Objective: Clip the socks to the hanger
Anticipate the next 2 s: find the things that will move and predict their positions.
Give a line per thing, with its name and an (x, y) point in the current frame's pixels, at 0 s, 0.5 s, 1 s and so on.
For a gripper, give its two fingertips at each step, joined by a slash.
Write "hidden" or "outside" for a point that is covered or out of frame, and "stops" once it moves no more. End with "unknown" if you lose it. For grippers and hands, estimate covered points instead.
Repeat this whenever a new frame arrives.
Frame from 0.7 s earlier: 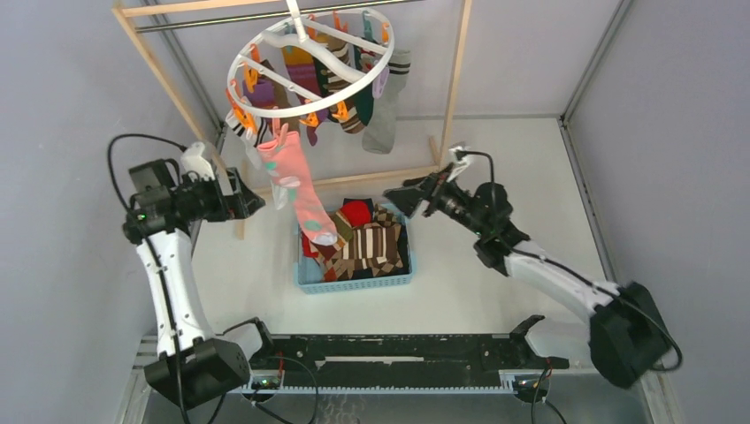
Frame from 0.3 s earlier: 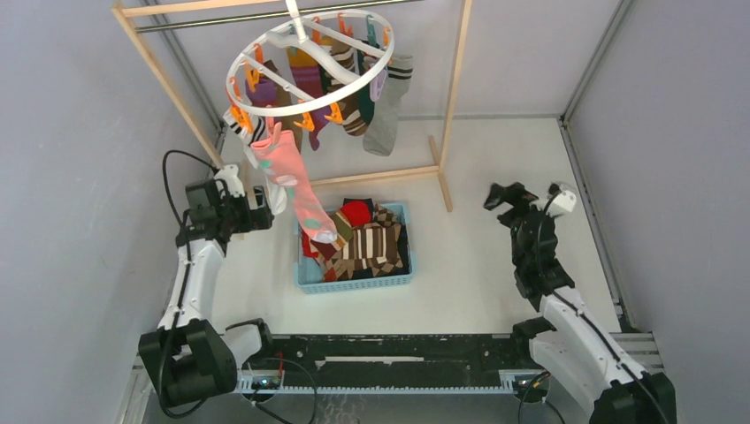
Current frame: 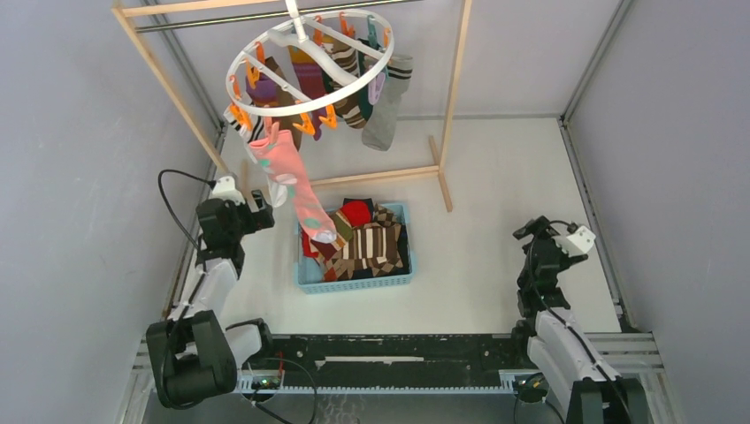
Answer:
robot's right gripper: (532, 221)/(557, 244) (520, 213)/(548, 228) (497, 202)/(528, 208) stops

